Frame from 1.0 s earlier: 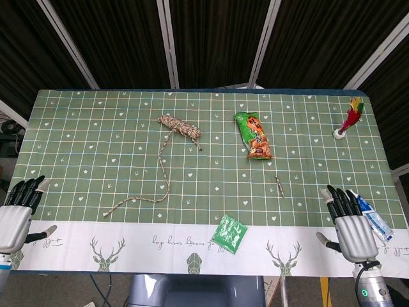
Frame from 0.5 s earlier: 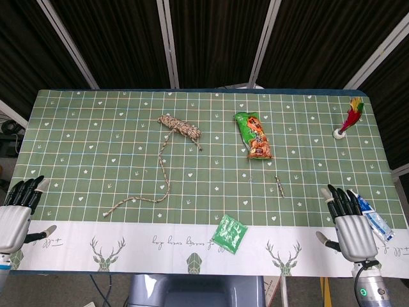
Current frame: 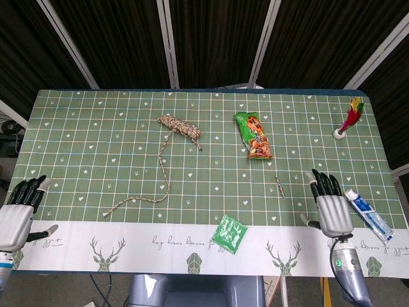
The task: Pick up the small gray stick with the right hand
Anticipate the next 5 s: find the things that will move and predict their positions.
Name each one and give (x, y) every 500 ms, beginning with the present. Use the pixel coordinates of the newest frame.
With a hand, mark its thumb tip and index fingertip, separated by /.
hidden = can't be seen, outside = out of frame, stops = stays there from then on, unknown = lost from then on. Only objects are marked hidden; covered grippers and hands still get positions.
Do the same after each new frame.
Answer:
right robot hand: (301, 214)/(306, 173) (284, 200)/(293, 162) (287, 198)/(298, 160) (288, 191)/(297, 153) (283, 192)/(292, 154) (277, 193)/(286, 157) (270, 194)/(279, 159) (267, 189)/(275, 152) (271, 191)/(271, 173) (269, 193)/(268, 180) (268, 193)/(267, 182)

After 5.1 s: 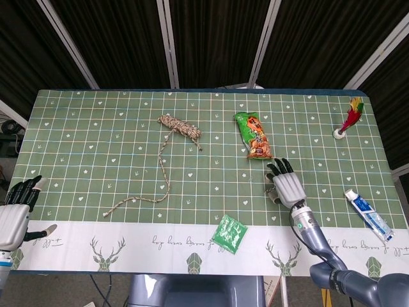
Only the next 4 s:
small gray stick: (275, 187) (275, 187) (274, 187) (273, 187) (272, 186) (273, 179) (271, 175) (263, 172) (255, 171)
right robot hand: (268, 193)/(267, 182) (269, 193)/(267, 185) (268, 193)/(267, 187) (267, 193)/(266, 188) (265, 191)/(264, 187) (267, 184)/(268, 179) (266, 178)/(268, 173) (259, 173)/(261, 169) (251, 171)/(253, 168)

